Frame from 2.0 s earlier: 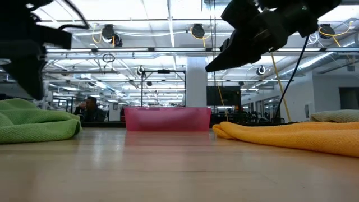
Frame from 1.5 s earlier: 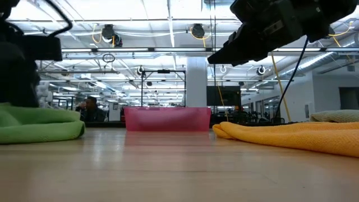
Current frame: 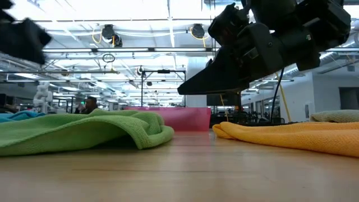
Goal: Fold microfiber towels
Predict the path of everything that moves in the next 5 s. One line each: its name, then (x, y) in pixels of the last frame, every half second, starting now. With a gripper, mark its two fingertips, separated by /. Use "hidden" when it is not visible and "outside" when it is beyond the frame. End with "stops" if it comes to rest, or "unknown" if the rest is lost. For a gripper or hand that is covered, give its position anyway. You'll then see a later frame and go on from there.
green microfiber towel: (81, 131) (81, 131) (81, 131) (83, 118) (93, 97) (109, 95) (129, 89) (154, 76) (149, 53) (139, 71) (130, 88)
robot's left gripper: (46, 63)/(17, 49) outside outside outside outside outside outside outside outside outside outside
robot's right gripper: (180, 90)/(179, 92) (184, 95)/(183, 96) (183, 94)/(182, 95) (184, 86)/(183, 88) (168, 53)/(168, 61) (133, 32)/(146, 41) (158, 94)/(170, 100) (187, 115)/(188, 115) (228, 6)/(228, 6) (233, 27)/(232, 31) (231, 50)/(233, 56)

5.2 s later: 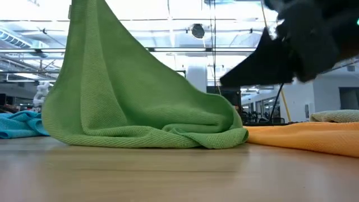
green microfiber towel: (126, 95) (127, 95) (127, 95) (127, 95) (125, 95) (125, 95) (129, 93) (148, 70) (148, 37) (128, 83) (149, 76)
robot's right gripper: (220, 83)/(227, 84) (231, 113)/(238, 107) (239, 107)/(244, 103) (241, 132)/(246, 128) (231, 127)/(237, 127) (225, 124)/(234, 125) (224, 104)/(225, 104) (220, 1)/(220, 1) outside (247, 1)/(246, 2) (314, 29)/(313, 31)

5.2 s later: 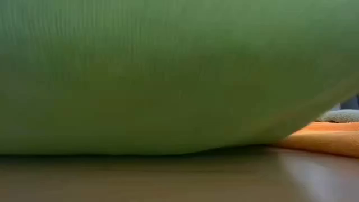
green microfiber towel: (157, 73) (168, 132) (149, 132) (157, 84) (163, 84) (168, 98) (165, 62) (165, 13) (157, 68) (167, 118) (163, 132)
robot's right gripper: outside (316, 89)/(315, 90) (263, 89)/(263, 89) outside outside outside outside outside outside (297, 11)/(296, 13) (264, 68)/(264, 69)

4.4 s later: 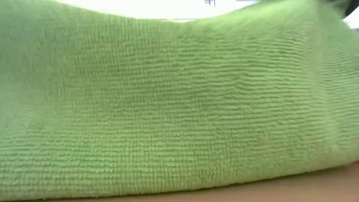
green microfiber towel: (168, 115) (164, 129) (163, 141) (165, 151) stops
robot's right gripper: outside (266, 62)/(266, 63) (264, 95)/(264, 95) (254, 86)/(252, 93) (251, 32)/(244, 49) (255, 35)/(244, 56) (233, 24)/(228, 45) (166, 25)/(170, 46) outside/(65, 10) outside outside

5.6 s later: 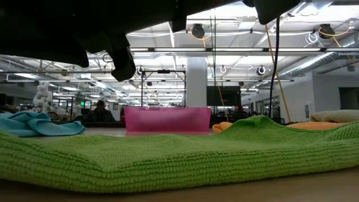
green microfiber towel: (165, 153) (165, 154) (165, 153) (160, 148) (120, 109) (108, 72) (131, 65) (118, 70) (120, 96) (131, 115) (139, 128)
robot's left gripper: outside outside outside outside (34, 1)/(33, 1) outside outside outside outside (132, 51)/(131, 50) (138, 91)/(137, 91)
robot's right gripper: outside outside outside outside outside outside outside outside outside (173, 44)/(173, 45) (184, 85)/(185, 86)

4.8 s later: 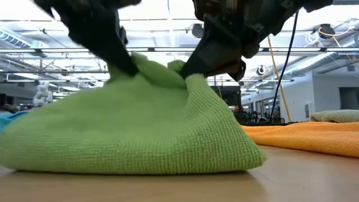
green microfiber towel: (137, 126) (142, 132) (146, 137) (148, 141) (145, 141) (143, 142) (142, 143) (146, 142) (151, 128) (152, 110) (141, 104)
robot's left gripper: (135, 75)/(135, 74) (145, 94)/(144, 94) (147, 66)/(146, 62) (147, 95)/(145, 93) (125, 149)/(122, 151) (117, 73)/(107, 65) (80, 91)/(21, 96) (106, 138)/(83, 153) (101, 128)/(99, 128) (111, 93)/(110, 92) (57, 88)/(55, 87)
robot's right gripper: (182, 78)/(182, 78) (189, 94)/(189, 95) (193, 92)/(198, 94) (179, 70)/(180, 71) (170, 118)/(171, 118) (166, 110)/(166, 110) (206, 60)/(199, 72) (239, 131)/(219, 128) (236, 117)/(212, 112) (209, 106)/(203, 104) (191, 47)/(190, 49)

